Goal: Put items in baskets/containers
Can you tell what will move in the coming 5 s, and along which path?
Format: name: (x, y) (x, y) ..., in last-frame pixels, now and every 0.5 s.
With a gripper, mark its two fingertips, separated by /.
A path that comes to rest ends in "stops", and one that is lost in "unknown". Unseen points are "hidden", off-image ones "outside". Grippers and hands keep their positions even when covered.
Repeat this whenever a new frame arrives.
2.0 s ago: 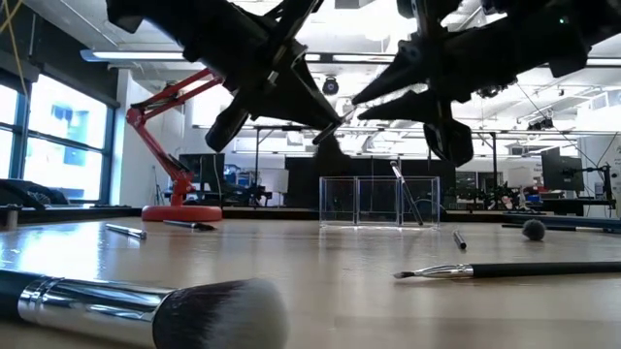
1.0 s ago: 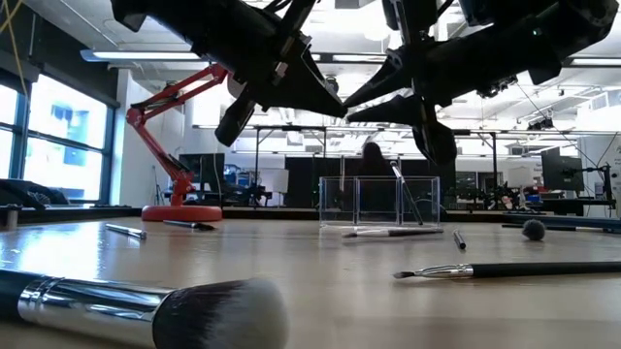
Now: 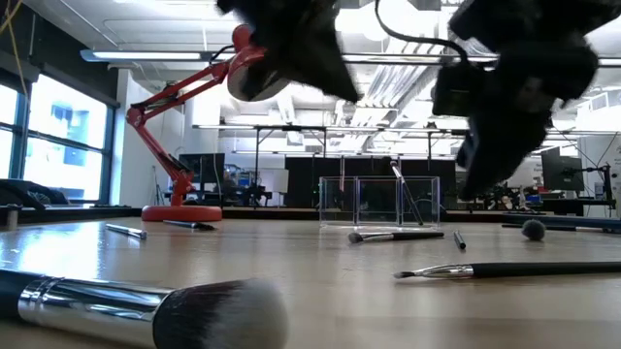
black makeup brush with silver ferrule: (396, 236) (396, 236) (396, 236) (389, 235) (370, 234) (321, 230) (293, 231) (290, 233) (301, 229) (315, 221) (326, 210)
robot's left gripper: (359, 103)/(359, 103) (394, 151)/(398, 150) (362, 202)/(378, 202) (340, 247)/(354, 254) (283, 267)/(283, 267) (227, 267)/(227, 267) (197, 264)/(197, 264) (204, 264)/(204, 264) (233, 238)/(233, 238) (265, 217)/(265, 217) (270, 209)/(270, 209)
robot's right gripper: (466, 196)/(465, 197) (483, 181)/(483, 181) (478, 181)/(478, 181) (473, 179)/(473, 179) (437, 149)/(437, 149) (436, 132)/(436, 132) (411, 123)/(411, 123) (418, 145)/(418, 145) (411, 157)/(411, 157) (380, 184)/(377, 177) (346, 197)/(341, 183)

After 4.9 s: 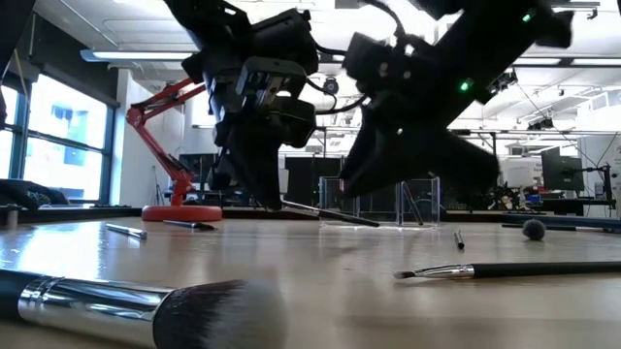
black makeup brush with silver ferrule: (322, 212) (340, 202) (345, 198) (351, 196) (357, 194) (369, 182) (392, 155) (415, 129) (423, 120) (409, 140) (404, 169)
robot's left gripper: (270, 209)/(270, 209) (285, 196)/(285, 196) (292, 191)/(292, 191) (303, 183)/(303, 183) (302, 182)/(303, 181) (287, 185)/(292, 175) (212, 164)/(213, 159) (157, 181)/(158, 175) (170, 179)/(171, 175) (186, 179)/(187, 176) (189, 177)/(191, 174)
robot's right gripper: (347, 192)/(343, 178) (347, 203)/(341, 190) (362, 212)/(355, 198) (360, 210)/(357, 204) (364, 213)/(362, 210) (373, 217)/(372, 215) (409, 206)/(410, 205) (430, 122)/(432, 123) (406, 119)/(407, 120) (397, 153)/(398, 154) (396, 161)/(397, 162)

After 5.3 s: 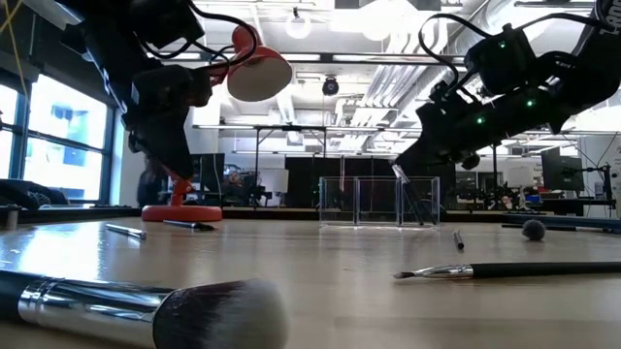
slim black brush with dark bristles: (190, 225) (190, 225) (190, 225) (190, 225) (190, 225) (191, 225) (181, 226) (175, 227) stops
robot's left gripper: (189, 177)/(192, 174) (189, 177)/(191, 174) (190, 177)/(189, 176) (191, 182)/(184, 184) (187, 207)/(179, 210) (193, 228)/(184, 231) (174, 239)/(174, 239) (191, 217)/(191, 217) (196, 216)/(196, 216) (196, 215)/(194, 214) (202, 216)/(193, 216)
robot's right gripper: (396, 161)/(399, 162) (389, 134)/(392, 136) (358, 94)/(358, 95) (355, 83)/(355, 83) (376, 82)/(376, 83) (383, 85)/(383, 86) stops

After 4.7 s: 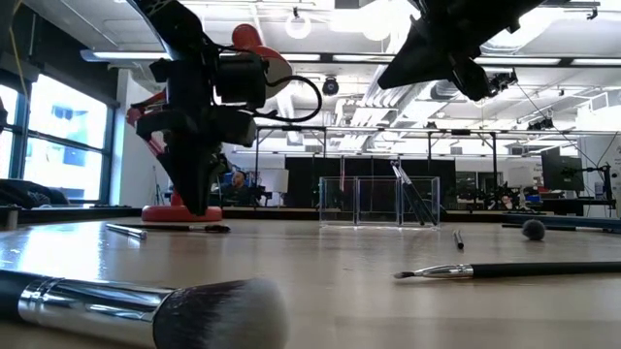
slim black brush with dark bristles: (175, 227) (176, 227) (177, 228) (177, 228) (216, 181) (243, 153) (265, 130) (275, 126) stops
robot's left gripper: (200, 215)/(195, 213) (206, 216)/(195, 218) (207, 236)/(196, 239) (204, 235)/(203, 235) (235, 150)/(234, 150) (258, 111)/(258, 111) (276, 97)/(276, 97) (280, 90)/(280, 90) (281, 88)/(281, 88) (282, 86)/(282, 86) (277, 92)/(277, 92)
robot's right gripper: (381, 84)/(381, 84) (383, 86)/(383, 86) (382, 85)/(382, 85) (382, 84)/(382, 85) (385, 86)/(385, 86) (419, 117)/(419, 117) (407, 130)/(410, 132) (319, 117)/(330, 125) (272, 104)/(289, 114) (273, 108)/(275, 110) (270, 108)/(272, 110)

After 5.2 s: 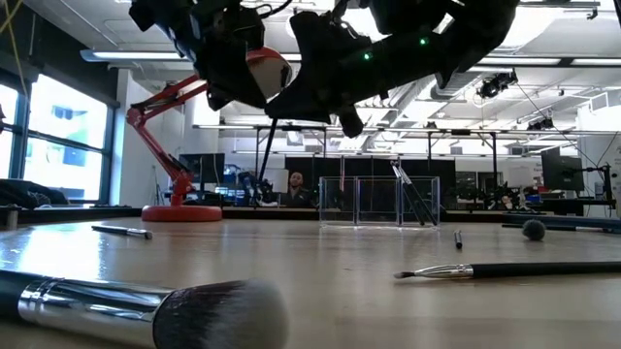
slim black brush with dark bristles: (274, 124) (295, 68) (299, 65) (302, 62) (304, 61) (301, 52) (295, 71) (311, 76) (343, 89) (354, 131) (351, 174)
robot's left gripper: (264, 107)/(264, 105) (268, 88)/(269, 76) (296, 60)/(297, 44) (309, 67)/(310, 50) (309, 65)/(310, 53) (310, 58)/(310, 55) (300, 84)/(300, 83) (313, 83)/(314, 82) (357, 102)/(357, 101) (359, 133)/(359, 132) (352, 148)/(356, 147)
robot's right gripper: (269, 106)/(270, 107) (293, 54)/(293, 55) (299, 49)/(300, 50) (299, 47)/(299, 49) (299, 48)/(299, 49) (297, 41)/(298, 43) (319, 60)/(323, 69) (434, 88)/(435, 90) (472, 77)/(471, 77) (489, 79)/(489, 80) (488, 84)/(488, 84)

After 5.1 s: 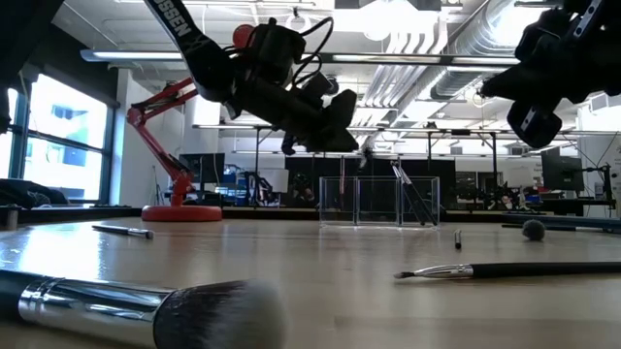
fluffy round grey brush: (534, 230) (534, 230) (534, 230) (534, 230) (534, 230) (534, 230) (534, 230) (534, 230) (545, 231) (556, 232) (558, 233)
robot's left gripper: (352, 148)/(357, 147) (361, 104)/(366, 101) (374, 86)/(375, 86) (297, 129)/(297, 129) (233, 167)/(233, 167) (214, 166)/(214, 166) (247, 142)/(247, 142) stops
robot's right gripper: (486, 85)/(486, 85) (482, 90)/(482, 90) (469, 96)/(469, 97) (459, 99)/(459, 99) (513, 115)/(513, 115) (511, 133)/(511, 133) (550, 208)/(550, 207) (541, 214)/(540, 214) (553, 228)/(526, 223) (561, 240)/(537, 235) (563, 240)/(556, 239)

